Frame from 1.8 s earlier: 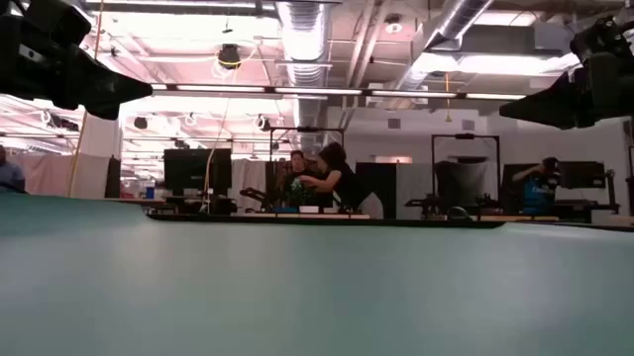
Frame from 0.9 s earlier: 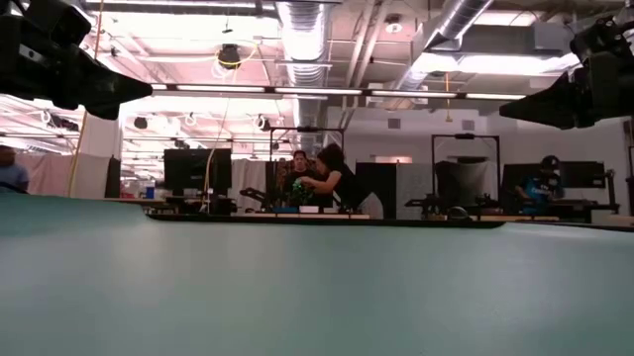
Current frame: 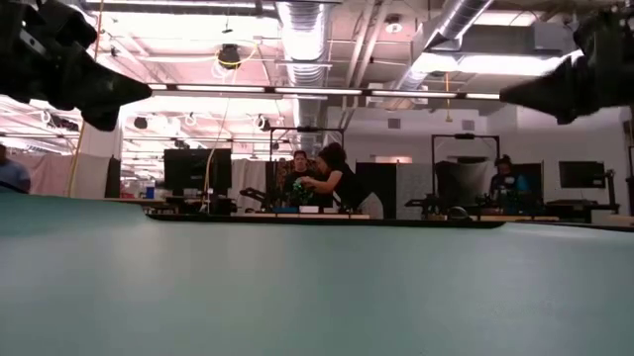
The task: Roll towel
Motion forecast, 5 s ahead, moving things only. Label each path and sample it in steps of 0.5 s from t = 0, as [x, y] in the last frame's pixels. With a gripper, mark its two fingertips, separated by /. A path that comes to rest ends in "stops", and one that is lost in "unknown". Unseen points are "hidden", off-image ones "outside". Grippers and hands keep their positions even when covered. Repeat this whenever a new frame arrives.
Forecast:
robot's left gripper: [148, 85]/[148, 85] [129, 1]/outside [139, 54]/[129, 44] [12, 115]/[8, 116] outside outside outside outside outside outside outside
robot's right gripper: [499, 94]/[499, 96] [500, 73]/[499, 76] [501, 86]/[499, 91] [510, 97]/[502, 108] [516, 96]/[504, 108] stops

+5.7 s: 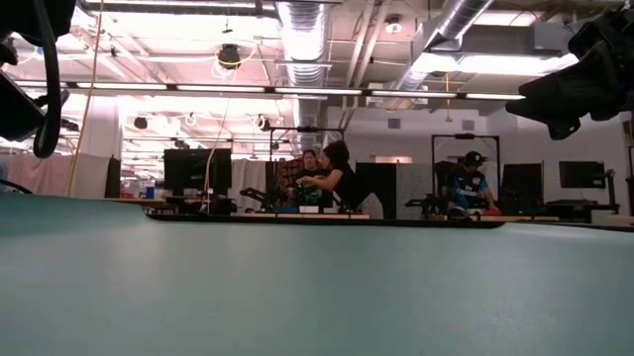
magenta towel: hidden [34, 205] [138, 183] [212, 182] [229, 190] [298, 184] [294, 184] [327, 175] [368, 181] [394, 194] [387, 197]
robot's left gripper: outside outside [226, 20]/[226, 20] [282, 24]/[282, 24] [311, 43]/[311, 43] [318, 53]/[318, 53] [320, 50]/[320, 50] [300, 64]/[300, 64] [276, 80]/[275, 76] [291, 164]/[291, 161] [175, 215]/[173, 214]
robot's right gripper: [518, 96]/[505, 110] [518, 96]/[505, 110] [515, 70]/[502, 89] [490, 64]/[480, 77] [400, 112]/[399, 102] [335, 103]/[350, 84] [336, 154]/[348, 130] [360, 56]/[360, 55] [434, 55]/[434, 55] [475, 80]/[476, 81] [475, 86]/[475, 87]

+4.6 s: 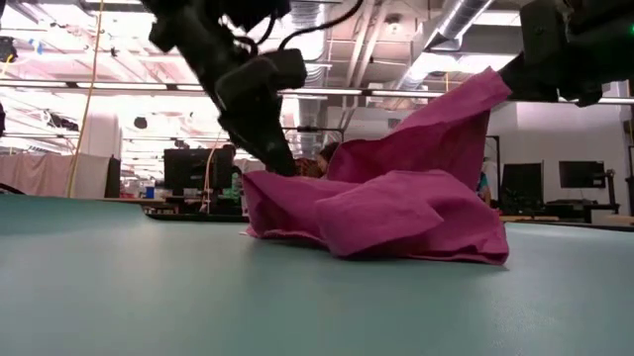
magenta towel: [398, 196] [384, 198] [381, 200] [381, 200] [381, 201] [369, 189] [357, 177] [334, 133] [312, 116] [309, 117] [317, 114]
robot's left gripper: [293, 173]/[295, 170] [119, 223]/[118, 223] [258, 127]/[258, 126] [280, 177]/[275, 175] [282, 216]/[274, 212] [272, 226]/[271, 226] [247, 164]/[247, 164] [214, 60]/[214, 60] [200, 7]/[200, 7] outside outside
robot's right gripper: [477, 84]/[477, 84] [474, 87]/[475, 87] [462, 96]/[463, 96] [455, 102]/[456, 102] [454, 103]/[454, 103] [452, 104]/[453, 104] [451, 61]/[452, 61] outside outside outside outside

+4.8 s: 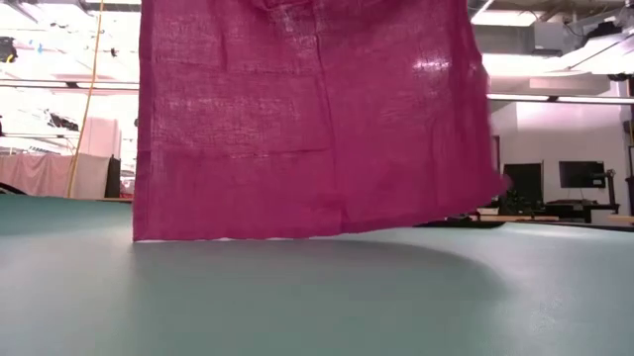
magenta towel: [311, 117] [327, 109] [312, 141] [318, 168] [324, 194] [337, 202] [377, 215] [393, 221] stops
robot's left gripper: outside outside outside [220, 99]/[220, 99] [218, 90]/[218, 90] [187, 120]/[187, 120] [175, 120]/[173, 117] [202, 132]/[189, 130] [228, 159]/[221, 156] [217, 215]/[207, 214] [200, 225]/[191, 222]
robot's right gripper: outside outside outside [446, 76]/[446, 76] [454, 101]/[455, 101] [491, 105]/[492, 105] [511, 126]/[512, 126] [516, 149]/[517, 149] stops

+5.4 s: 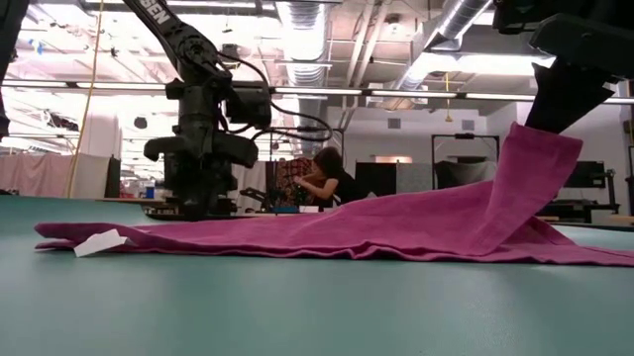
magenta towel: [396, 221] [392, 223] [388, 225] [381, 227] [363, 224] [352, 222] [347, 221] [340, 219] [348, 218] [366, 216] [356, 217]
robot's left gripper: [201, 227]/[200, 227] [187, 221]/[187, 221] [184, 232]/[184, 232] [167, 237]/[167, 237] [170, 232]/[170, 232] [226, 166]/[226, 166] [223, 165]/[223, 165] [227, 159]/[227, 159] [219, 164]/[219, 164] [212, 167]/[212, 167] [212, 167]/[212, 167]
robot's right gripper: [520, 148]/[521, 148] [518, 144]/[518, 144] [552, 148]/[550, 141] [482, 121]/[491, 109] [533, 164]/[530, 155] [518, 189]/[512, 178] [496, 205]/[485, 185] [475, 229]/[466, 208] [467, 202]/[467, 200] [489, 188]/[490, 187] [521, 187]/[529, 185]

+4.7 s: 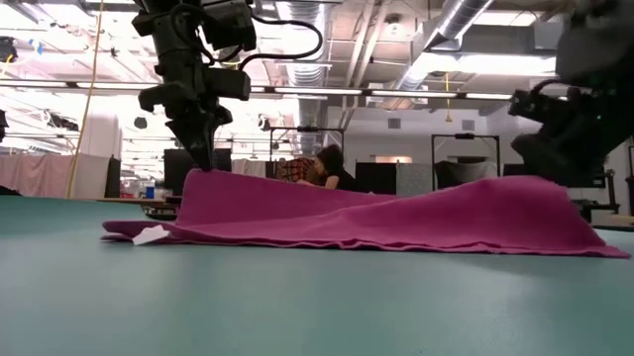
magenta towel: [374, 215] [344, 219] [344, 219] [344, 219] [344, 219] [344, 219] [350, 215] [412, 218] [428, 222] [426, 223] [422, 223]
robot's left gripper: [212, 167]/[212, 167] [212, 167]/[212, 167] [212, 167]/[212, 167] [212, 167]/[212, 167] [212, 167]/[212, 167] [212, 167]/[212, 167] [205, 169]/[205, 169] [200, 154]/[200, 154] [239, 187]/[237, 188] [234, 223]/[228, 222] [221, 233]/[220, 233]
robot's right gripper: [504, 196]/[507, 195] [516, 179]/[519, 174] [495, 198]/[494, 191] [479, 208]/[477, 204] [485, 232]/[480, 222] [485, 231]/[485, 231] [478, 174]/[478, 174] [482, 149]/[482, 149] [480, 154]/[480, 154] [478, 161]/[478, 161] [477, 160]/[477, 160]

